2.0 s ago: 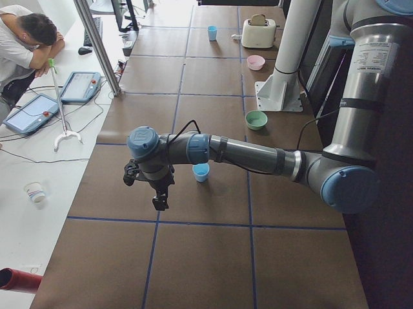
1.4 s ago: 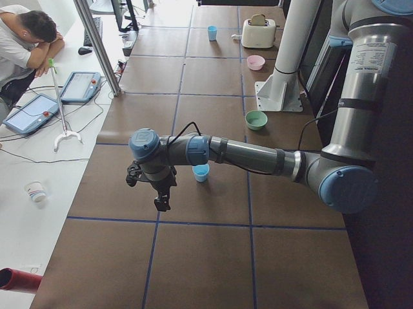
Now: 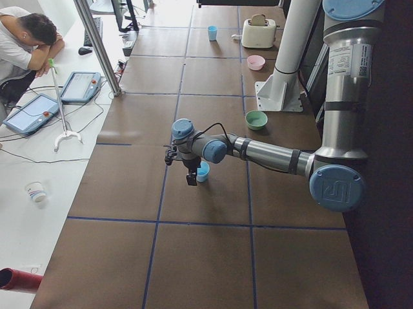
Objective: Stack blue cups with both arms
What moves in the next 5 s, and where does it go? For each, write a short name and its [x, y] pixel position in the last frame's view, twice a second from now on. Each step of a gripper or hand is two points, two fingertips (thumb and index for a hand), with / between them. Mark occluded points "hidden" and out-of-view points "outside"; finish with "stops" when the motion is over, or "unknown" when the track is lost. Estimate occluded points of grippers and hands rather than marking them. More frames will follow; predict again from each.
light blue cup: [201, 173] [200, 166] [198, 159] [201, 134] [204, 102] [207, 87] [208, 90] stops
robot's left gripper: [195, 185]/[199, 168] [197, 189]/[201, 174] [199, 175]/[200, 174] [194, 119]/[194, 119] [203, 92]/[203, 92] [208, 93]/[208, 92] [208, 95]/[208, 94] [209, 94]/[208, 87] [208, 85]/[208, 72] stops
robot's right gripper: [200, 7]/[198, 2] [201, 10]/[199, 5] [201, 10]/[199, 6] [201, 10]/[198, 6] [201, 10]/[198, 6] [201, 11]/[199, 7] [201, 11]/[199, 7] [201, 12]/[199, 8] [208, 19]/[207, 15] [213, 26]/[213, 22] [214, 30]/[214, 26]

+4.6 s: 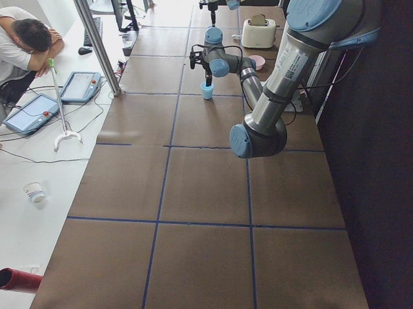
light blue cup: hidden hidden hidden hidden [201, 36] [205, 55] [207, 69] [208, 77] [207, 79] hidden hidden
hand on the right: [52, 31]/[60, 37] [53, 32]/[60, 37] [53, 32]/[59, 36] [50, 30]/[56, 35] [47, 28]/[53, 34] [45, 26]/[52, 33] [47, 28]/[53, 34] stops
robot's left gripper: [208, 86]/[207, 73] [208, 86]/[207, 73] [207, 86]/[207, 73] [206, 86]/[206, 73] [197, 91]/[197, 77] [184, 110]/[187, 96] [182, 115]/[185, 101] stops
robot's right gripper: [214, 28]/[213, 23] [214, 31]/[214, 26] [212, 32]/[212, 31] [207, 30]/[207, 29] [199, 32]/[199, 32] [207, 56]/[207, 56] [211, 70]/[211, 70] [206, 76]/[206, 76] stops

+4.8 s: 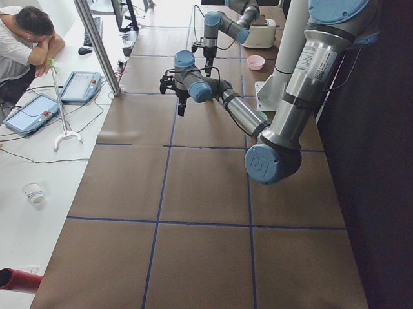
hand on the right: [48, 29]/[54, 34] [49, 28]/[55, 33] [50, 27]/[57, 31] stops
robot's left gripper: [182, 116]/[185, 101] [180, 121]/[184, 107] [162, 151]/[171, 137] [140, 196]/[154, 178] [148, 209]/[158, 188] [155, 221]/[163, 199] [170, 217]/[175, 194] [175, 216]/[179, 194] [180, 220]/[184, 197] [178, 215]/[183, 193] [178, 216]/[183, 194]
robot's right gripper: [207, 78]/[208, 76] [204, 66]/[207, 61] [196, 39]/[197, 33] [196, 17]/[195, 11] [199, 8]/[197, 3] [200, 7]/[199, 2] [203, 7]/[202, 2] [205, 8]/[205, 3] [205, 9]/[205, 3] [204, 9]/[203, 4] [201, 10]/[200, 5]

